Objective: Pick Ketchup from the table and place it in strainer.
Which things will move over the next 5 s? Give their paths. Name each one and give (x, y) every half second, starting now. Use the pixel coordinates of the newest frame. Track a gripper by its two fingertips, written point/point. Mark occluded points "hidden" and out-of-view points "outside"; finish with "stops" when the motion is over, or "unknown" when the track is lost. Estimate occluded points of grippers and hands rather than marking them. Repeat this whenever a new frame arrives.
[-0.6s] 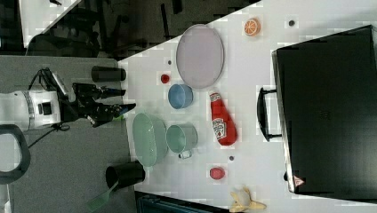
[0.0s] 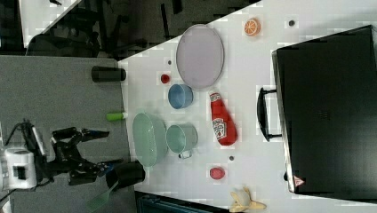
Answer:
red ketchup bottle: (222, 119) (222, 119) (222, 119) (222, 119) (219, 119) (212, 119) (205, 119) (178, 124) (152, 129) (134, 133) (127, 137)
black robot gripper: (109, 134)/(123, 161) (143, 126)/(154, 143) (176, 119)/(185, 125) (203, 116)/(210, 116) (213, 118)/(219, 118) (211, 121)/(217, 121) (210, 124)/(216, 124) (185, 132)/(191, 132) (158, 138)/(165, 138) (140, 141)/(146, 141) (132, 145)/(137, 144)

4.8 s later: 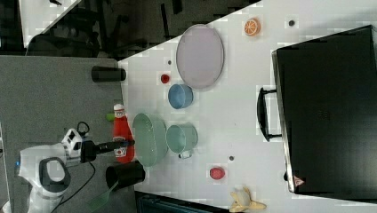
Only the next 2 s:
red ketchup bottle: (123, 135) (133, 139) (143, 143) (149, 145) (150, 145)
black robot gripper: (128, 143)/(134, 142) (137, 147)/(142, 147) (145, 151)/(150, 151) (135, 147)/(142, 149) (102, 132)/(114, 140)

